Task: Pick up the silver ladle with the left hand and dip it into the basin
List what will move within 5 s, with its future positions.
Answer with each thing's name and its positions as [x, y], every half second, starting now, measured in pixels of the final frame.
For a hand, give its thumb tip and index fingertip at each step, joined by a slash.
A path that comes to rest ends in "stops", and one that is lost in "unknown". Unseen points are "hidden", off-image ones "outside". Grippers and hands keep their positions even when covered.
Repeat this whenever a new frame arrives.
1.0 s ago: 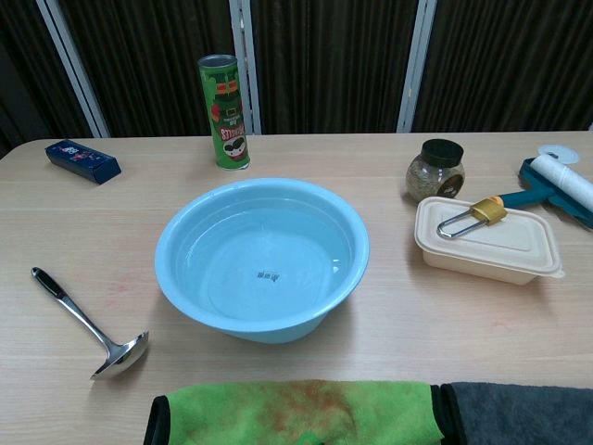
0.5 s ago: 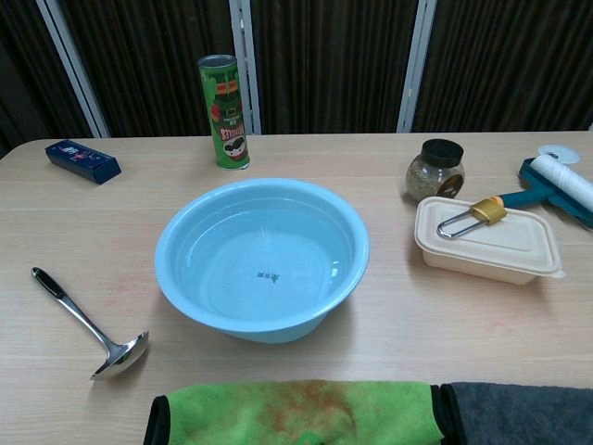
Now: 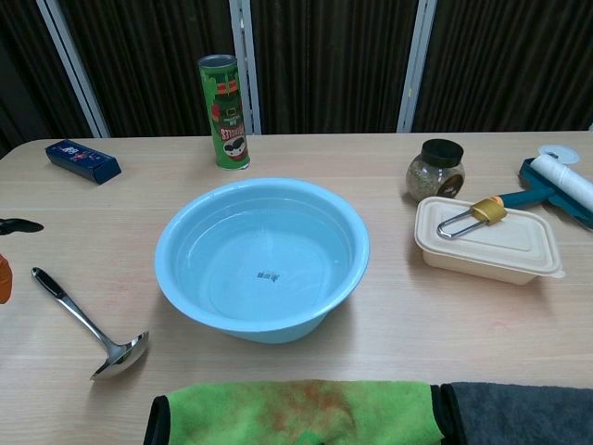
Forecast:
silver ladle with black handle: [96, 332] [96, 332] [96, 332] [96, 332] [96, 332] [86, 329] [68, 329] [57, 332] [85, 291] [138, 253] [218, 248]
left robot hand: [0, 326]/[3, 301] [13, 323]/[31, 300] [61, 320]/[76, 300] [68, 324]/[82, 306] [70, 323]/[83, 308] [47, 321]/[54, 312] [15, 306]/[17, 300] [3, 287]/[3, 280] [25, 251]/[29, 242] [82, 221]/[87, 213] [168, 219]/[172, 211]

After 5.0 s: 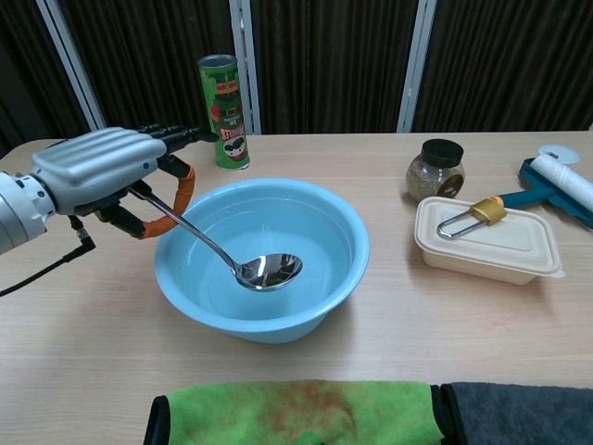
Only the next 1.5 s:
silver ladle with black handle: [223, 249] [247, 261] [244, 266] [235, 261]
left robot hand: [174, 220]/[178, 212] [199, 234]/[202, 227] [197, 240]/[201, 232] [189, 235]/[193, 227]

